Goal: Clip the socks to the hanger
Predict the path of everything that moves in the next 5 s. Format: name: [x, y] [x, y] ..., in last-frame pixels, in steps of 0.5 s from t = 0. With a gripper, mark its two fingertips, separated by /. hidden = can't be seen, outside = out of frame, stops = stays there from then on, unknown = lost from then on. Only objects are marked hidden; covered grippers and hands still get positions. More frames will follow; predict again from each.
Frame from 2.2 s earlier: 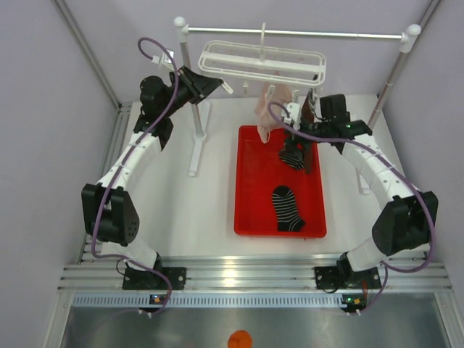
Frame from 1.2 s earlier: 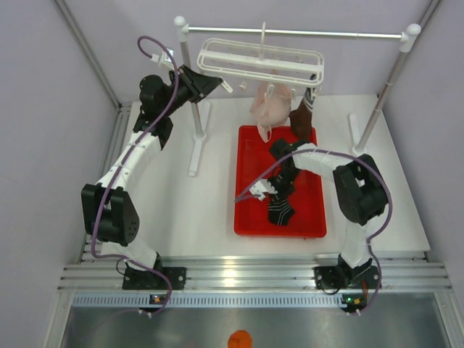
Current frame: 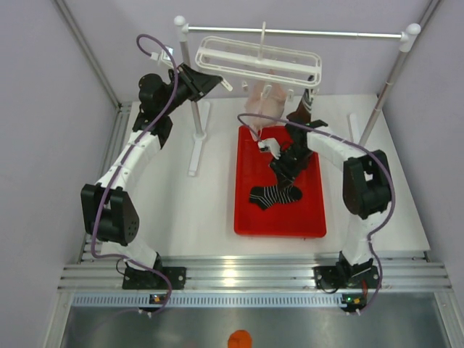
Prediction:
black striped sock: [275, 196] [275, 196] [276, 195] [275, 193] [272, 185] [255, 158] [245, 131] [240, 123] [238, 119] stops
robot's right gripper: [279, 190]/[281, 184] [274, 192]/[266, 183] [269, 199]/[259, 192] [265, 198]/[264, 198] [262, 181]/[262, 181] [252, 149]/[252, 148] [246, 116]/[246, 116] [240, 107]/[240, 107] [237, 106]/[237, 105] stops

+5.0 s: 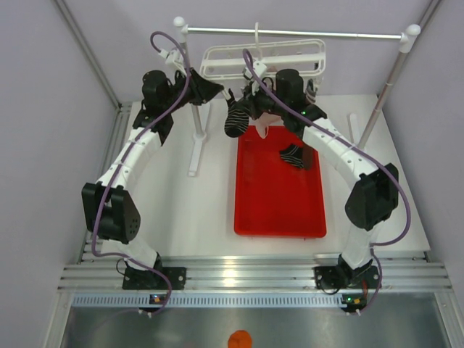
black striped sock: [236, 118] [236, 116] [238, 115] [241, 115] [242, 117] [242, 119] [239, 118] [233, 116] [230, 121] [227, 121] [230, 117]
white clip hanger: [263, 61] [263, 61] [261, 61] [258, 62] [256, 62] [256, 63] [255, 64] stops
robot's left gripper: [219, 87]/[222, 86] [220, 87]/[223, 87] [218, 87]/[226, 87] [196, 86]/[203, 87] [197, 91]/[205, 93] [207, 92]/[210, 93] [215, 95]/[215, 95] [219, 96]/[219, 96] stops
robot's right gripper: [234, 105]/[235, 105] [234, 103]/[234, 103] [234, 102]/[234, 102] [241, 100]/[241, 100] [242, 101]/[243, 101] [243, 104]/[243, 104] [247, 109]/[252, 102] [240, 111]/[246, 98] [223, 117]/[229, 102] [214, 112]/[220, 98] [211, 107]/[216, 96]

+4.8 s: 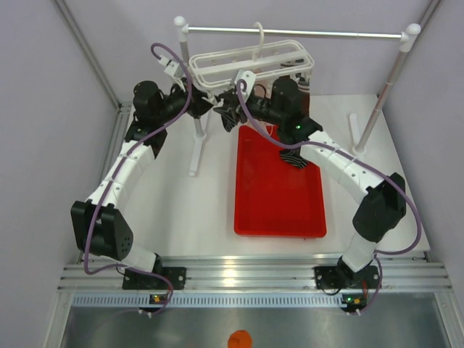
black striped sock: [231, 115] [230, 120] [228, 126] [229, 125] [232, 124] [223, 127] [223, 125] [242, 120] [245, 121] [241, 123] [240, 125]
white clip hanger: [252, 65] [252, 65] [252, 65] [247, 65] [243, 66] [242, 65] [235, 63] [252, 67] [259, 67] stops
robot's left gripper: [220, 98]/[220, 98] [220, 100]/[220, 100] [192, 98]/[199, 102] [198, 95]/[203, 106] [205, 95]/[210, 102] [208, 95]/[211, 100] [211, 96]/[211, 96] [213, 99]/[213, 99] [212, 95]/[212, 95] stops
robot's right gripper: [213, 108]/[218, 97] [211, 101]/[213, 97] [213, 102]/[214, 99] [210, 109]/[210, 106] [211, 110]/[210, 108] [210, 110]/[210, 108] [214, 114]/[213, 108] [239, 119]/[244, 108] [285, 154]/[291, 142] [293, 153]/[297, 146] [293, 159]/[298, 153]

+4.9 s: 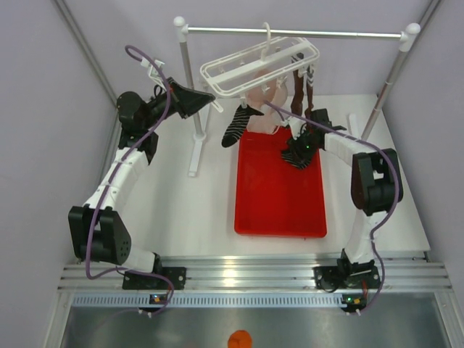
black striped sock: [297, 157] [292, 169] [288, 182] [285, 191] [285, 193] [285, 188] [281, 182] [270, 191] [265, 201] [262, 196] [250, 175]
robot's right gripper: [294, 159]/[299, 154] [292, 163]/[292, 163] [285, 188]/[287, 182] [280, 185]/[286, 177] [277, 185]/[282, 177] [278, 181]/[278, 180] [280, 155]/[280, 155] [260, 212]/[262, 201] [262, 199]/[255, 182] [264, 206]/[261, 200] [255, 186]/[255, 186]

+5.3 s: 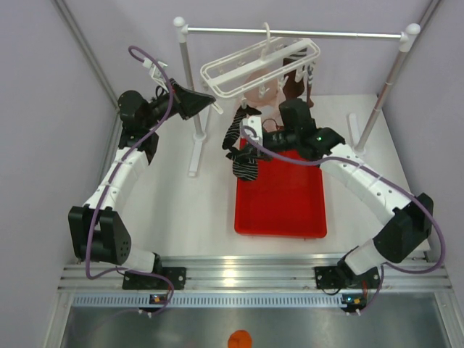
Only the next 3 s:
black striped sock: [237, 125] [242, 123] [243, 122] [244, 121] [245, 119] [241, 119] [230, 122]
black striped sock: [244, 164] [231, 145] [231, 134] [231, 129] [230, 129] [229, 125] [207, 120]
robot's left gripper: [213, 97]/[213, 97] [213, 98]/[213, 98] [214, 100]/[214, 100] [214, 100]/[214, 100] [212, 99]/[217, 103] [189, 103]/[201, 107] [178, 136]/[195, 136]
robot's right gripper: [238, 155]/[238, 155] [226, 133]/[226, 133] [226, 125]/[226, 124] [225, 118]/[225, 117] [224, 117]/[224, 116] [229, 117]/[232, 110] [260, 144]/[272, 123]

